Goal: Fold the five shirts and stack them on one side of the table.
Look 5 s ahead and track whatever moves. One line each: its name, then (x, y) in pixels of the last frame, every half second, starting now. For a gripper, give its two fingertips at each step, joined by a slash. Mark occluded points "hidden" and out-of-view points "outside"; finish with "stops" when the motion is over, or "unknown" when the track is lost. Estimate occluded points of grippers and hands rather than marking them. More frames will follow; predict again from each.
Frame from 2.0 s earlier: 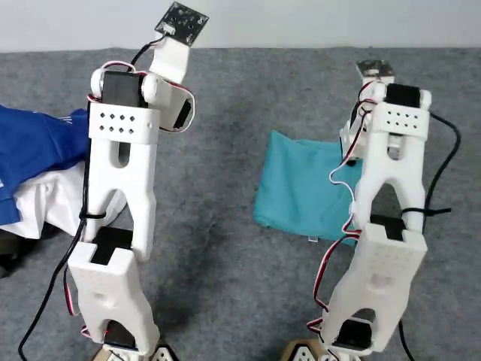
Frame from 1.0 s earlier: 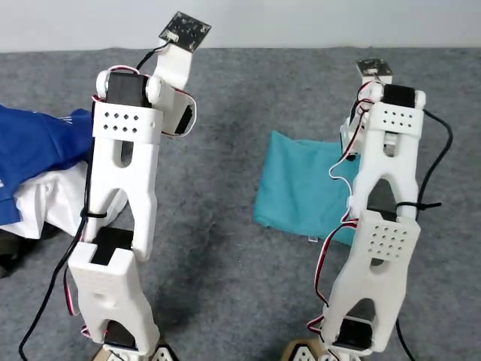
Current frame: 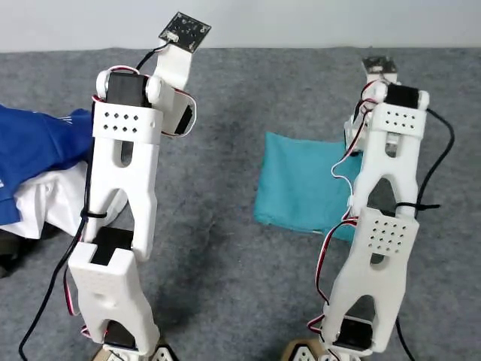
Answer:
teal folded shirt: (313, 187) (319, 173) (322, 175) (320, 176) (320, 174) (326, 164) (328, 158) stops
right gripper: (359, 156)/(370, 158) (365, 140)/(381, 138) (361, 153)/(382, 153) (347, 174)/(367, 175) (341, 179)/(356, 177) (354, 158)/(361, 148) (361, 145)/(373, 134) (359, 131)/(380, 131) (346, 135)/(368, 142) (330, 152)/(347, 161) (336, 159)/(346, 164)

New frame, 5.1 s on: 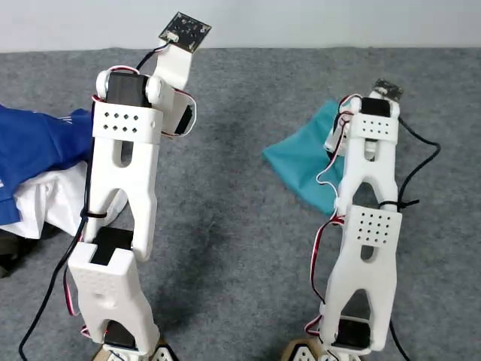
teal folded shirt: (331, 159) (390, 175) (434, 192) (441, 197) stops
blue shirt with white print: (36, 150) (36, 150) (36, 150) (36, 150) (36, 150) (36, 150) (39, 147) (43, 142) (48, 137) (118, 143) (232, 156)
left gripper: (143, 158)/(152, 160) (143, 158)/(152, 160) (143, 158)/(152, 160) (129, 157)/(142, 160) (112, 157)/(130, 161) (72, 159)/(100, 163) (46, 153)/(75, 155) (40, 138)/(60, 141) (34, 124)/(45, 127) (104, 126)/(111, 129) (224, 137)/(232, 141)
right gripper: (338, 159)/(346, 164) (405, 174)/(413, 177) (451, 187)/(459, 191) (462, 188)/(471, 195) (466, 187)/(477, 196) (459, 193)/(477, 203) (448, 206)/(469, 216) (439, 221)/(460, 230) (429, 236)/(450, 244) (425, 242)/(446, 250) (425, 242)/(446, 250)

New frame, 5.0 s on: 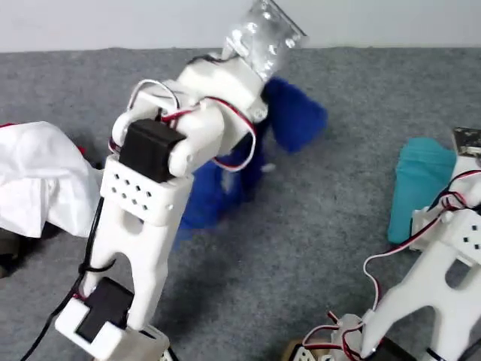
blue shirt with white print: (232, 156) (210, 180) (209, 180) (209, 180) (209, 180) (209, 180) (203, 180) (158, 183) (143, 187) (140, 190) (140, 190)
left gripper: (224, 137)/(232, 141) (179, 183)/(195, 197) (161, 187)/(185, 203) (171, 204)/(191, 219) (181, 221)/(197, 235) (186, 218)/(194, 225) (144, 203)/(152, 208) (60, 201)/(68, 205) (39, 205)/(46, 208) stops
right gripper: (425, 242)/(446, 250) (425, 242)/(446, 250) (406, 232)/(428, 236) (401, 237)/(424, 241) (396, 243)/(419, 246) (395, 244)/(418, 247) (396, 244)/(418, 247) (352, 230)/(374, 226) (268, 219)/(285, 207) (202, 213)/(216, 198) (185, 216)/(197, 201)

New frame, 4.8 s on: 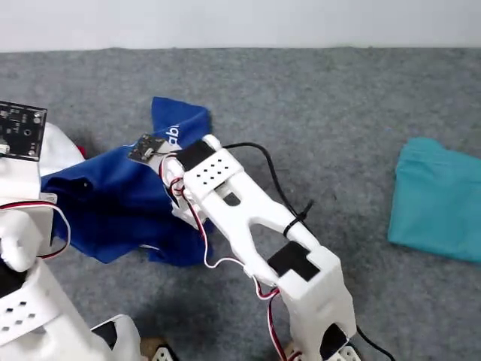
blue shirt with white print: (140, 190) (140, 190) (141, 191) (146, 192) (152, 190) (154, 169) (182, 140) (215, 151) (237, 186) (245, 199) (246, 212)
left gripper: (36, 208)/(44, 211) (36, 208)/(44, 211) (36, 208)/(44, 211) (38, 208)/(46, 211) (36, 197)/(44, 200) (24, 153)/(31, 156) (7, 81)/(14, 83) (26, 57)/(34, 60) (70, 70)/(77, 74) (118, 71)/(127, 77) (130, 71)/(148, 84)
right gripper: (185, 215)/(198, 199) (185, 218)/(195, 205) (190, 211)/(196, 203) (222, 194)/(227, 188) (273, 165)/(278, 159) (316, 128)/(322, 122) (377, 82)/(384, 74) (401, 88)/(408, 80) (386, 133)/(392, 125) (375, 136)/(381, 130) (362, 132)/(368, 126)

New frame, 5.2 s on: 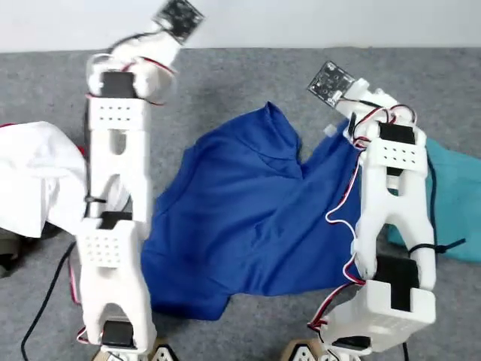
blue shirt with white print: (247, 217) (247, 218) (246, 218) (246, 227) (246, 232) (245, 231) (244, 230) (244, 230) (245, 230) (246, 232) (247, 238)
left gripper: (135, 71)/(156, 87) (171, 135)/(192, 146) (190, 168)/(206, 175) (182, 198)/(196, 205) (174, 199)/(191, 206) (174, 173)/(194, 180) (177, 153)/(199, 159) (188, 155)/(207, 164) (188, 151)/(204, 159) (191, 164)/(204, 171) (188, 189)/(201, 196)
right gripper: (356, 131)/(362, 125) (359, 151)/(365, 145) (361, 160)/(367, 154) (360, 166)/(366, 160) (356, 171)/(362, 165) (351, 174)/(357, 168) (347, 176)/(353, 170) (350, 175)/(356, 169) (358, 177)/(364, 171) (362, 179)/(368, 173) (362, 179)/(368, 173)

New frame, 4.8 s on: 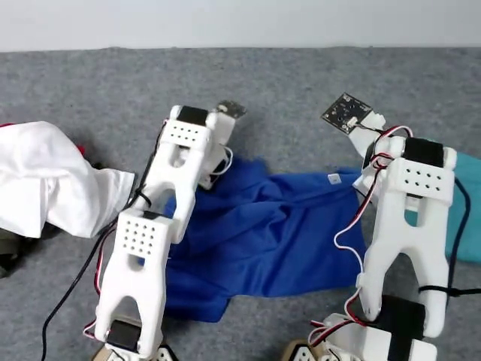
blue shirt with white print: (247, 236) (247, 241) (247, 240) (247, 240) (244, 230) (234, 191) (234, 175) (230, 171) (228, 195) (227, 207) (228, 217)
left gripper: (195, 187)/(207, 193) (176, 192)/(192, 201) (180, 172)/(206, 180) (186, 172)/(211, 179) (191, 150)/(198, 153) (154, 66)/(162, 69) (158, 36)/(165, 40) (148, 38)/(156, 42) (150, 93)/(158, 98) (143, 130)/(150, 135) (138, 192)/(146, 197)
right gripper: (362, 179)/(368, 173) (362, 179)/(368, 173) (362, 179)/(368, 173) (362, 179)/(368, 173) (364, 174)/(370, 168) (371, 145)/(378, 139) (373, 104)/(379, 98) (357, 92)/(363, 86) (342, 136)/(348, 130) (337, 175)/(343, 169) (338, 198)/(344, 192)

